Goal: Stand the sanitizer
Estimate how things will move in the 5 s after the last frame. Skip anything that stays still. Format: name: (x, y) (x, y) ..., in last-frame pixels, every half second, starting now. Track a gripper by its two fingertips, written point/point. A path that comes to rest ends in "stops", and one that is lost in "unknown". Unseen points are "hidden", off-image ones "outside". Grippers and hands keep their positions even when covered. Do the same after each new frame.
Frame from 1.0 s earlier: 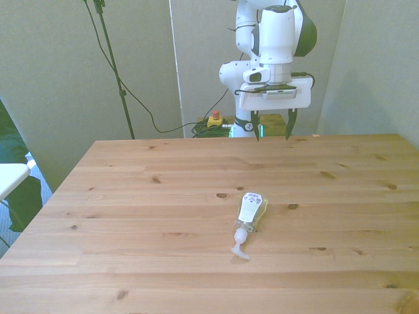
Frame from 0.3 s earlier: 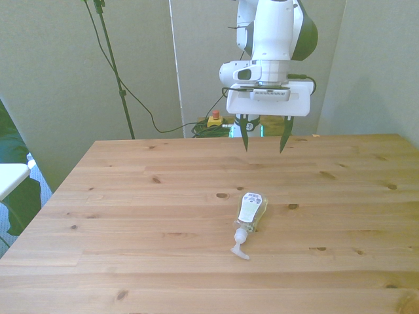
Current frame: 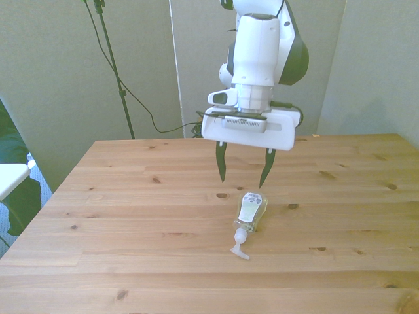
clear sanitizer pump bottle: (249, 219) (249, 219) (249, 219) (248, 219) (244, 218) (246, 217) (261, 213) (271, 204) (283, 205) (292, 206) (293, 205)
robot gripper: (223, 182)/(259, 188) (213, 226)/(251, 236) (210, 239)/(248, 250) (210, 242)/(241, 251) (219, 245)/(235, 251) (227, 245)/(236, 247) (247, 221)/(255, 223) (264, 187)/(271, 189) (280, 183)/(288, 184) (293, 181)/(300, 184) (294, 180)/(306, 185)

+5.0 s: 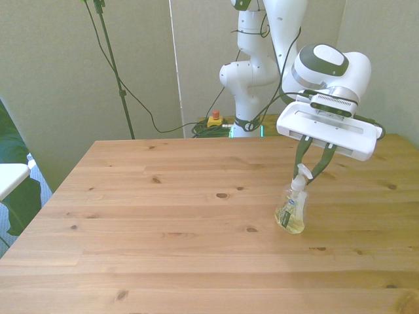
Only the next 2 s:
robot gripper: (294, 180)/(306, 185) (286, 181)/(314, 192) (281, 164)/(309, 172) (277, 147)/(304, 153) (274, 137)/(301, 141)

